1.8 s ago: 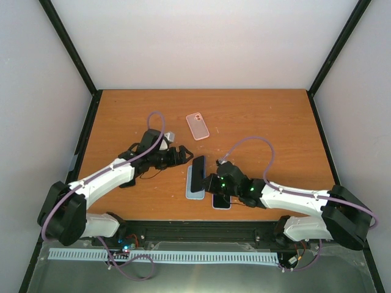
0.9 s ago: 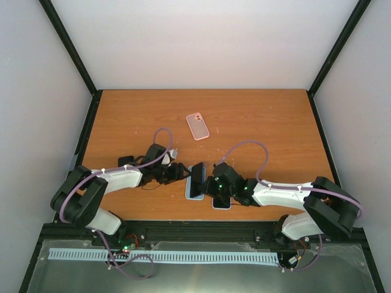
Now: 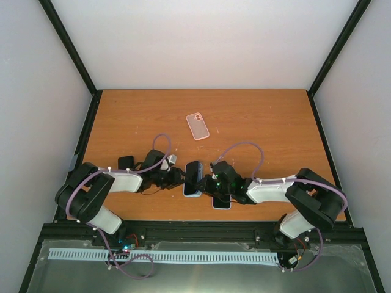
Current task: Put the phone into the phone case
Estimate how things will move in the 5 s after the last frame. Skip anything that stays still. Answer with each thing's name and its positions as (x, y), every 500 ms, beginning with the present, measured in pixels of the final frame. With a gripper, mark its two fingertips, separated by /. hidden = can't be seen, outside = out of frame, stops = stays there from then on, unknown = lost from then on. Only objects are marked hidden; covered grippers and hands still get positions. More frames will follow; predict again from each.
robot's right gripper: (195, 186)/(196, 186) (193, 186)/(194, 186) (198, 187)/(203, 189) (202, 182)/(207, 184) (199, 181)/(206, 182) (194, 179)/(201, 181) (194, 178)/(200, 182) (190, 172)/(195, 176) (187, 174)/(193, 177) (189, 177)/(191, 178) (190, 178)/(192, 179)

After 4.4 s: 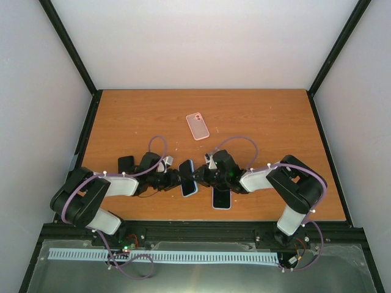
black phone: (188, 178) (188, 178) (190, 174) (194, 161) (192, 163) (192, 164) (194, 163) (196, 165) (195, 176) stops
light blue phone case: (188, 178) (189, 179) (191, 174) (194, 161) (192, 163) (192, 164) (194, 164) (196, 166) (195, 176) stops
robot's left gripper: (181, 183)/(188, 180) (181, 183)/(188, 180) (180, 182)/(188, 177) (187, 168)/(189, 167) (187, 169)/(187, 169) (187, 168)/(187, 168) (188, 168)/(188, 168) (190, 169)/(190, 169) (188, 182)/(188, 182) stops
robot's right gripper: (188, 177)/(191, 178) (189, 177)/(192, 179) (195, 175)/(196, 175) (200, 163)/(201, 163) (198, 165)/(198, 165) (199, 173)/(201, 173) (201, 177)/(202, 178) (205, 176)/(207, 176) (206, 164)/(215, 163) (204, 167)/(211, 165) (209, 164)/(210, 164)

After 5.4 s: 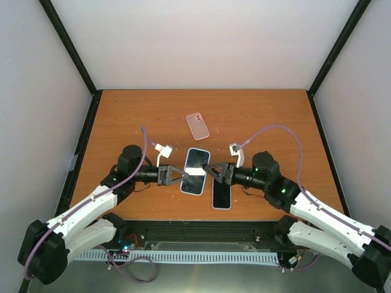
black phone: (195, 172) (194, 161) (195, 161) (202, 159) (220, 155) (234, 157) stops
light blue phone case: (195, 172) (194, 161) (195, 161) (202, 159) (220, 155) (234, 158) (235, 158) stops
black phone: hidden hidden hidden hidden (126, 172) (126, 172) (126, 172) (126, 172) (128, 172) (135, 173) (137, 174)
robot's left gripper: (188, 176)/(189, 176) (188, 166)/(188, 166) (188, 165)/(189, 165) (182, 162)/(190, 160) (159, 160)/(175, 152) (131, 164)/(146, 150) (116, 172)/(130, 156) (113, 175)/(127, 158) (115, 171)/(129, 155) (128, 168)/(140, 152) (125, 171)/(137, 154)
robot's right gripper: (205, 168)/(211, 168) (201, 174)/(204, 174) (202, 175)/(202, 175) (205, 177)/(205, 177) (224, 161)/(225, 162) (238, 166)/(239, 167) (240, 167)/(243, 169) (239, 158)/(250, 166) (237, 149)/(249, 157) (218, 138)/(228, 141) (210, 137)/(219, 138)

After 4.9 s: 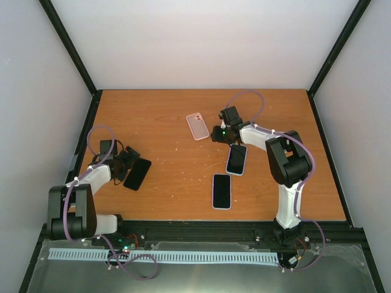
black phone: (137, 174) (139, 174) (145, 177) (147, 178) (149, 177) (157, 176) (158, 176) (161, 175) (165, 175) (170, 175) (177, 173)
pink phone case: (197, 126) (197, 128) (195, 139) (194, 156) (191, 170) stops
robot's left gripper: (126, 171)/(138, 154) (124, 172)/(136, 155) (136, 177)/(147, 160) (134, 181)/(147, 165) (141, 180)/(156, 166) (148, 179)/(163, 170) (148, 175)/(165, 168) (148, 173)/(166, 169) (153, 172)/(169, 168) (164, 172)/(179, 167) (170, 171)/(184, 164)
robot's right gripper: (211, 137)/(219, 138) (202, 133)/(208, 134) (206, 143)/(206, 143) (205, 168)/(206, 168) (200, 181)/(203, 181) (201, 175)/(209, 175) (203, 173)/(213, 173) (203, 173)/(214, 173) (200, 172)/(210, 172) (185, 181)/(192, 181) (183, 183)/(189, 183)

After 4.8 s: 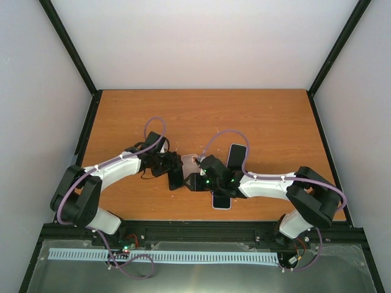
black phone: (175, 173) (179, 173) (185, 168) (191, 165) (192, 166) (188, 166) stops
robot's left gripper: (168, 170)/(182, 164) (173, 171)/(185, 164) (174, 165)/(189, 156) (167, 157)/(180, 149) (171, 164)/(181, 158) (175, 168)/(183, 162) (177, 167)/(184, 164) (178, 167)/(184, 165) (177, 166)/(183, 163) (177, 166)/(182, 163) (178, 170)/(183, 167)
robot's right gripper: (183, 183)/(190, 183) (184, 183)/(186, 183) (188, 182)/(189, 182) (199, 173)/(200, 173) (196, 175)/(197, 175) (192, 176)/(193, 176) (191, 176)/(192, 176) (195, 177)/(199, 178) (196, 168)/(201, 169) (188, 167)/(197, 168) (186, 167)/(195, 169)

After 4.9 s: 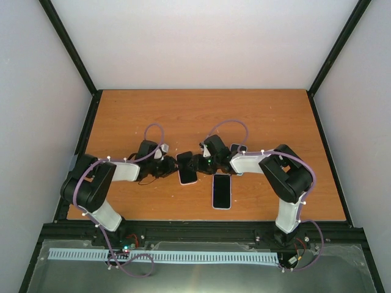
black phone: (186, 168) (184, 169) (182, 170) (181, 170) (180, 170) (181, 172) (182, 173) (184, 173) (188, 169) (190, 162) (190, 159)
pink phone case: (187, 168) (184, 170) (183, 170) (181, 170) (181, 171) (182, 173) (183, 173) (185, 173) (188, 169) (190, 162) (190, 159)
robot's left gripper: (178, 169)/(183, 167) (177, 172)/(183, 168) (175, 174)/(182, 170) (174, 176)/(181, 172) (174, 177)/(180, 174) (175, 178)/(182, 174) (176, 178)/(183, 174) (177, 178)/(184, 174) (176, 171)/(185, 166) (180, 163)/(185, 161) (183, 161)/(184, 161)
robot's right gripper: (186, 167)/(194, 169) (186, 167)/(193, 171) (183, 164)/(189, 169) (183, 165)/(187, 169) (181, 169)/(186, 173) (184, 175)/(185, 176) (185, 174)/(187, 175) (188, 174)/(190, 175) (193, 172)/(194, 172) (198, 164)/(198, 164) (198, 163)/(198, 163)

